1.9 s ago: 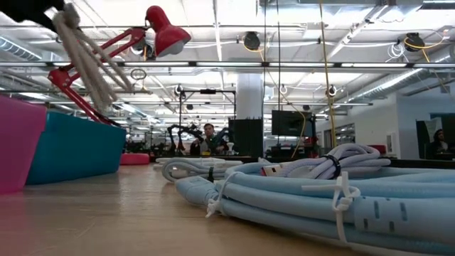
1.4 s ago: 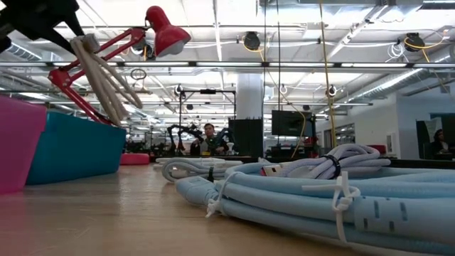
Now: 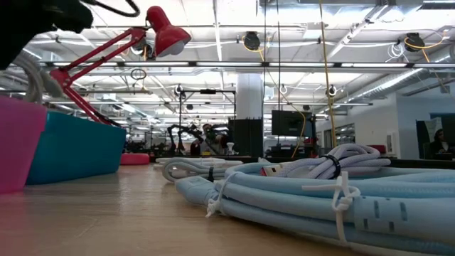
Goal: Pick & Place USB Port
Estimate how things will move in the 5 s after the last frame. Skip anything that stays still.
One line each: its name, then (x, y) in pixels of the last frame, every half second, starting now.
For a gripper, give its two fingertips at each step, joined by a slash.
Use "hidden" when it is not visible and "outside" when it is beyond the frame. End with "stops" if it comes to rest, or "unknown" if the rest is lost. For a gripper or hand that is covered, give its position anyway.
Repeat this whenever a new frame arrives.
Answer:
robot's left gripper: outside outside outside (10, 119)/(32, 125) (167, 47)/(182, 28) outside outside outside outside outside outside
robot's right gripper: outside outside outside outside outside (313, 42)/(317, 52) (263, 115)/(272, 126) (257, 127)/(263, 130) (265, 143)/(271, 145) (254, 158)/(263, 162) (257, 163)/(264, 166)

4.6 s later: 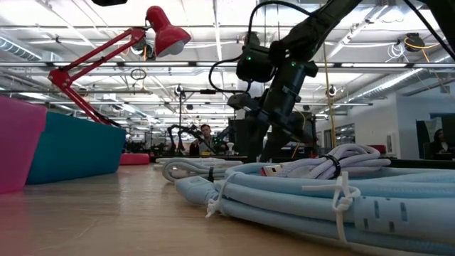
robot's left gripper: outside outside outside outside outside outside outside outside (156, 44)/(167, 26) outside outside
robot's right gripper: (254, 162)/(264, 166) (258, 160)/(266, 163) (263, 159)/(271, 163) (278, 139)/(285, 142) (307, 136)/(314, 138) (292, 149)/(302, 151) (304, 168)/(314, 169) (299, 171)/(301, 172) (249, 13)/(249, 14) outside outside

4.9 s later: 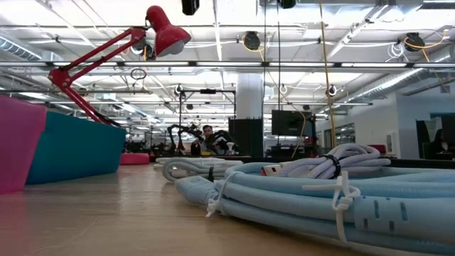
robot's left gripper: outside outside outside outside outside outside outside outside (240, 22)/outside outside outside
robot's right gripper: outside outside outside outside outside outside outside outside outside (262, 20)/(261, 39) (260, 117)/(259, 129)

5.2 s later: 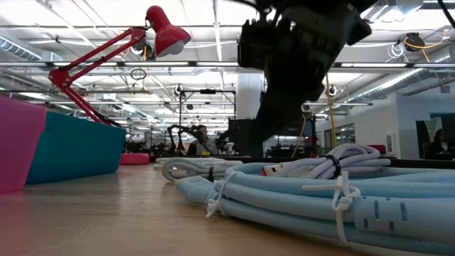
grey coiled cable with black tie: (210, 171) (216, 168) (216, 158) (213, 139) hidden hidden hidden hidden hidden hidden hidden
robot's left gripper: outside outside outside (118, 47)/(124, 41) (219, 28)/(223, 19) outside outside outside outside outside outside
robot's right gripper: (254, 135)/(254, 143) (256, 169)/(255, 174) (266, 177)/(266, 177) (255, 71)/(255, 72) outside outside outside outside outside outside outside

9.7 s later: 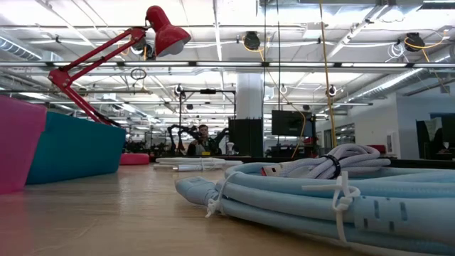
robot's left gripper: outside outside outside (109, 25)/(107, 3) (122, 28)/(120, 9) (116, 27)/(113, 6) (103, 29)/(98, 9) (102, 30)/(97, 11) (121, 30)/(123, 14) (183, 24)/(193, 9) outside

